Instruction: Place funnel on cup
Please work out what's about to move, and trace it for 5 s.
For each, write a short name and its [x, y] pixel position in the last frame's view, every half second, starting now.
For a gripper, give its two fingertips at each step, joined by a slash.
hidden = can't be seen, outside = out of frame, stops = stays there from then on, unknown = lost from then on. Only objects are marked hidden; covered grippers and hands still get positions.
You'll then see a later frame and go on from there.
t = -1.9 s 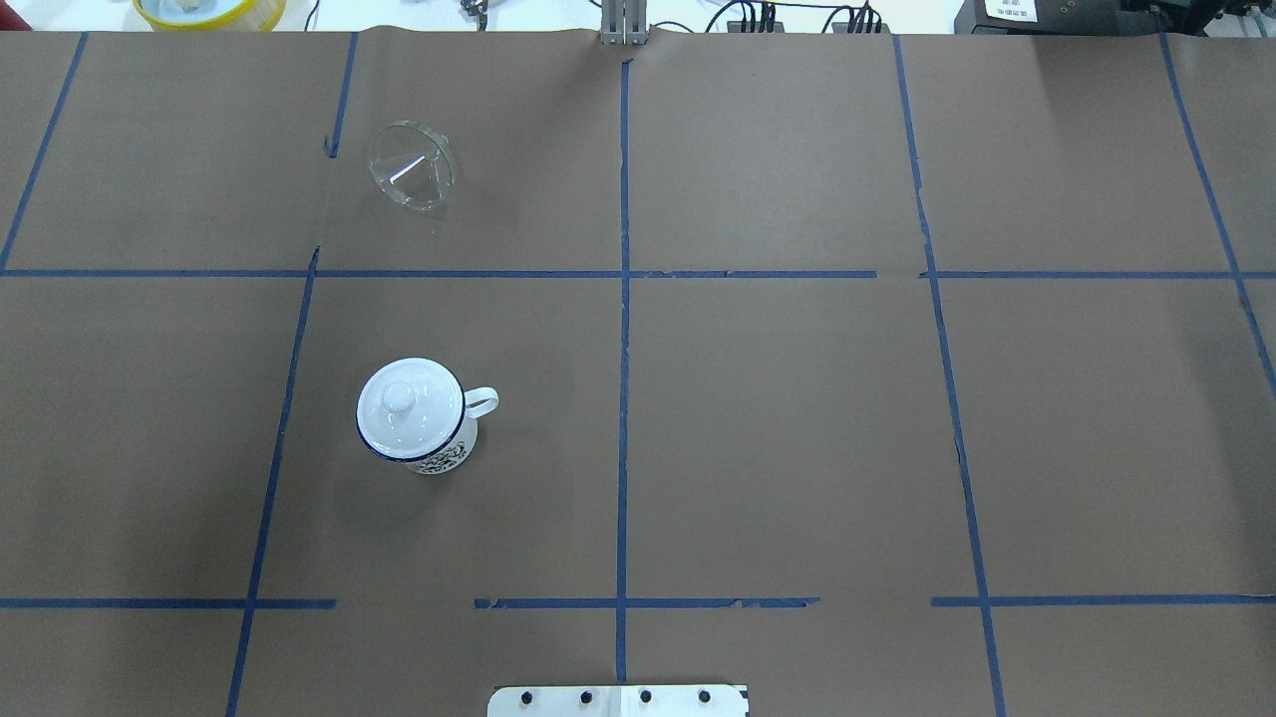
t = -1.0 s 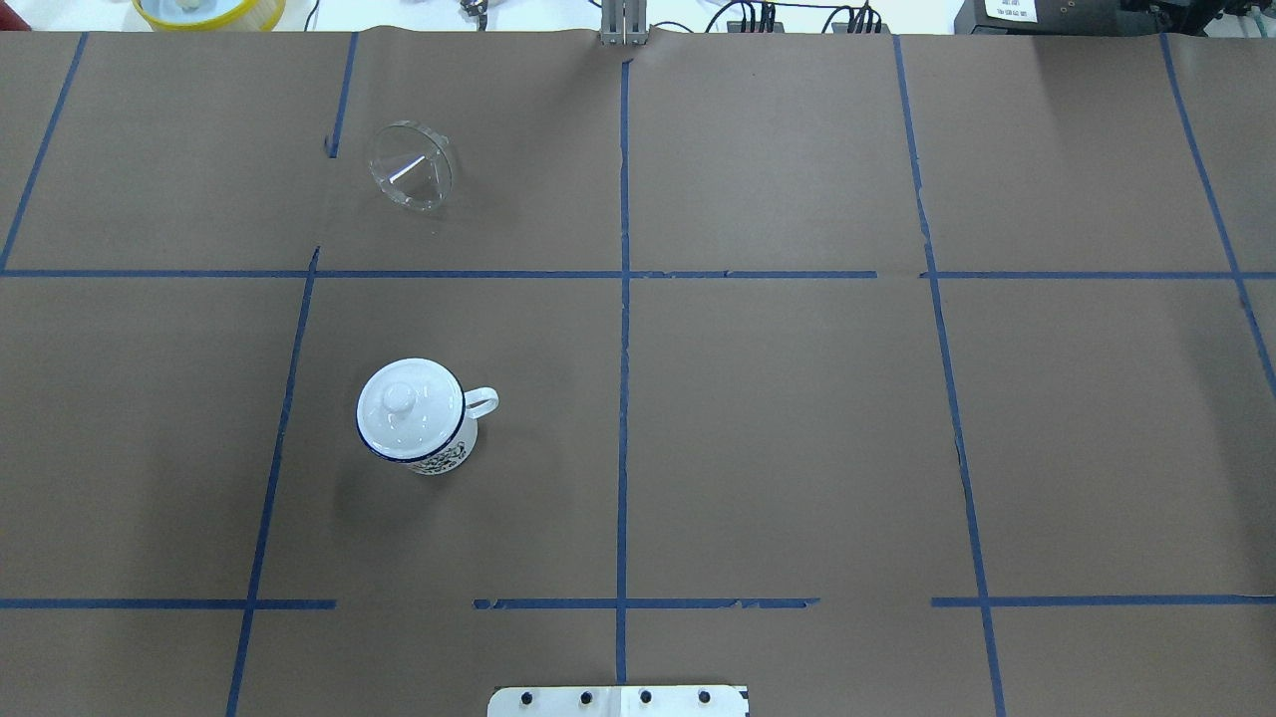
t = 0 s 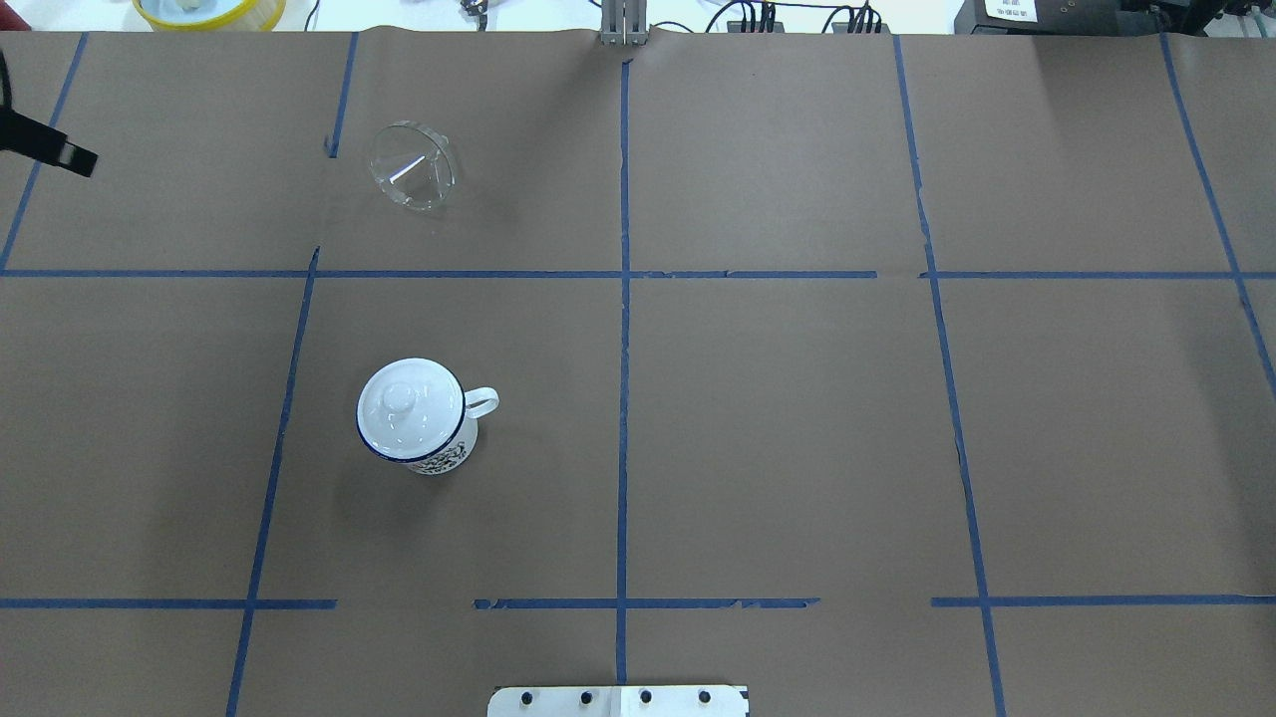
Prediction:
white round lid: [409, 406] [409, 406] [409, 406] [409, 406] [409, 406] [409, 406] [410, 406] [397, 396] [366, 408] [333, 428] [300, 449]
robot's left gripper: [15, 141]/[86, 167] [210, 273]/[289, 281] [330, 359]/[413, 358] [358, 388]/[437, 385] [366, 390]/[433, 388] [375, 394]/[430, 392] [377, 396]/[430, 395] [378, 388]/[410, 387] [238, 348]/[273, 356] [231, 392]/[262, 399] [272, 435]/[301, 441]

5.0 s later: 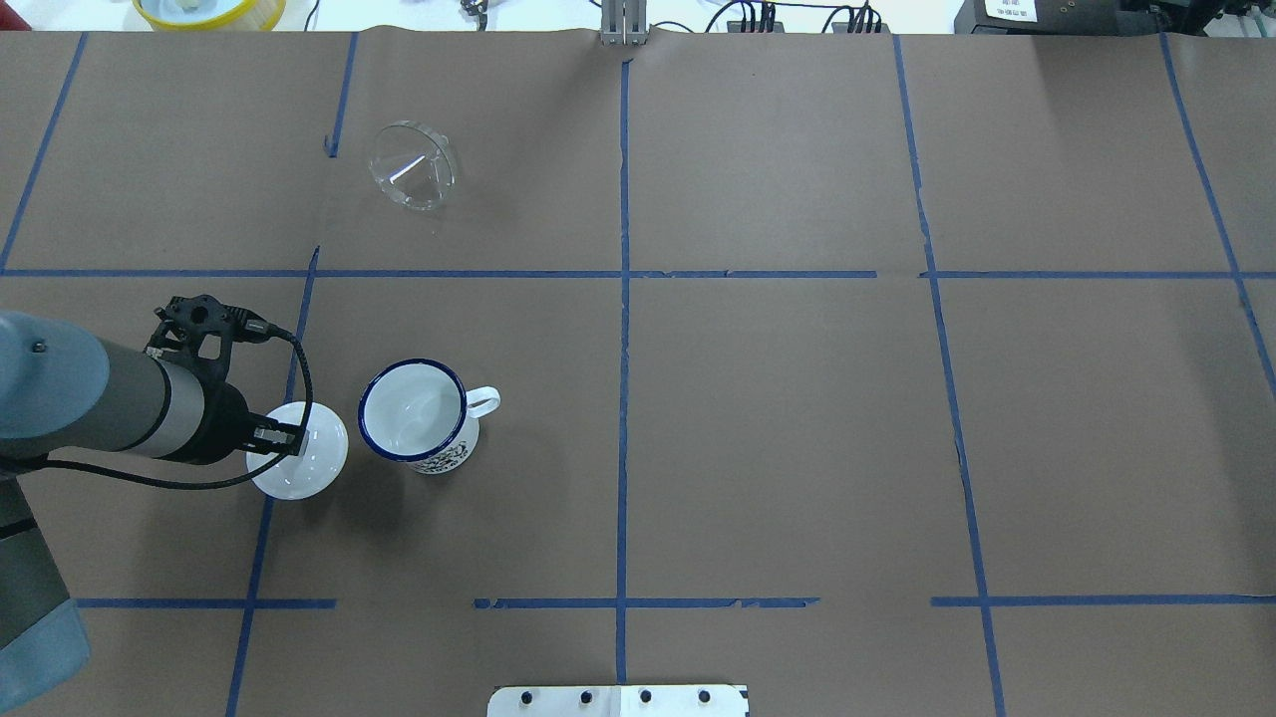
white round lid: [297, 450] [306, 458] [311, 456] [323, 460] stops
clear glass funnel: [413, 167] [413, 167] [413, 167] [413, 167] [413, 167] [413, 167] [413, 167] [414, 167] [415, 167] [419, 155] [433, 119]
robot's left gripper: [273, 437]/[302, 443] [285, 447]/[312, 453] [287, 445]/[315, 451] [260, 418]/[331, 433] [234, 285]/[310, 273] [348, 183]/[389, 123] [403, 182]/[432, 123] [404, 186]/[431, 130] [406, 160]/[430, 108] [417, 135]/[424, 120] [469, 51]/[471, 48]

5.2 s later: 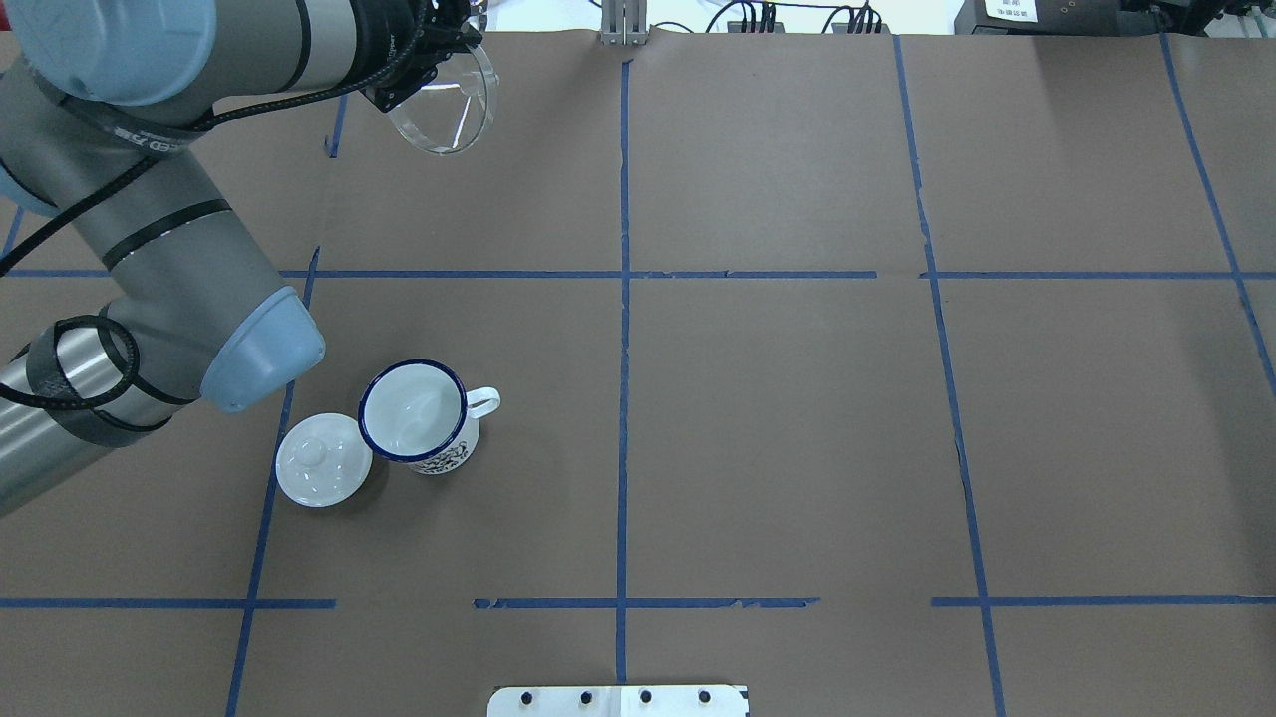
clear glass funnel: [441, 100] [441, 100] [405, 159] [370, 251] [361, 346] [392, 368] [406, 391] [411, 406] stops
robot's left gripper: [468, 42]/[471, 38] [468, 41]/[470, 37] [461, 81]/[464, 78] [419, 238]/[423, 237] [422, 337]/[426, 336] [453, 362]/[458, 362] [457, 396]/[461, 396] [437, 398]/[479, 396] [309, 309]/[393, 328] outside/[2, 257] outside

